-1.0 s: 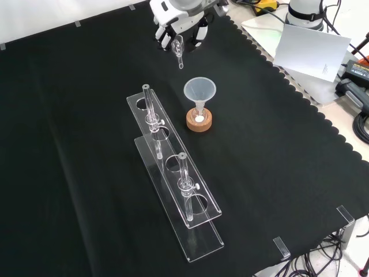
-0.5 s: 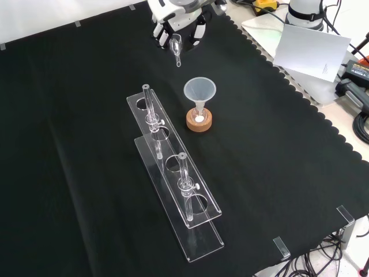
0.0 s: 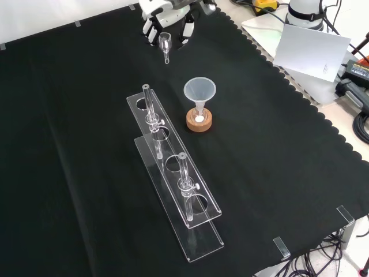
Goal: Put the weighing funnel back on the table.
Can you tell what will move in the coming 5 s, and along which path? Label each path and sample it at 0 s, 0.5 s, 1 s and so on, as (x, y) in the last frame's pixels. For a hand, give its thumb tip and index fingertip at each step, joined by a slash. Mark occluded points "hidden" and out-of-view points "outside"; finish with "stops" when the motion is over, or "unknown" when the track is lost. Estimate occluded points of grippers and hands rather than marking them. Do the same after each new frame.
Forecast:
glass weighing funnel: (165, 46) (157, 46) (146, 59) (136, 73) (136, 84) (137, 94) (136, 99) (136, 103) (135, 106) stops
white five-fingered robot hand: (178, 47)/(158, 46) (169, 47)/(149, 44) (157, 60)/(138, 59) (147, 74)/(129, 73) (147, 85)/(128, 85) (148, 93)/(129, 95) (147, 98)/(128, 100) (147, 101)/(128, 104) (145, 104)/(127, 107) (147, 104)/(126, 108) (149, 101)/(120, 105)

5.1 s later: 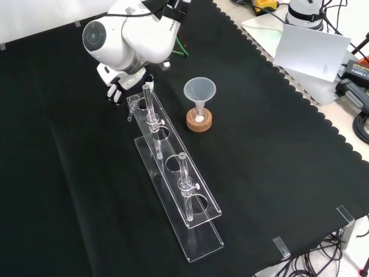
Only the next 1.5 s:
white five-fingered robot hand: (149, 100)/(119, 104) (151, 96)/(114, 100) (153, 86)/(115, 84) (161, 69)/(123, 63)

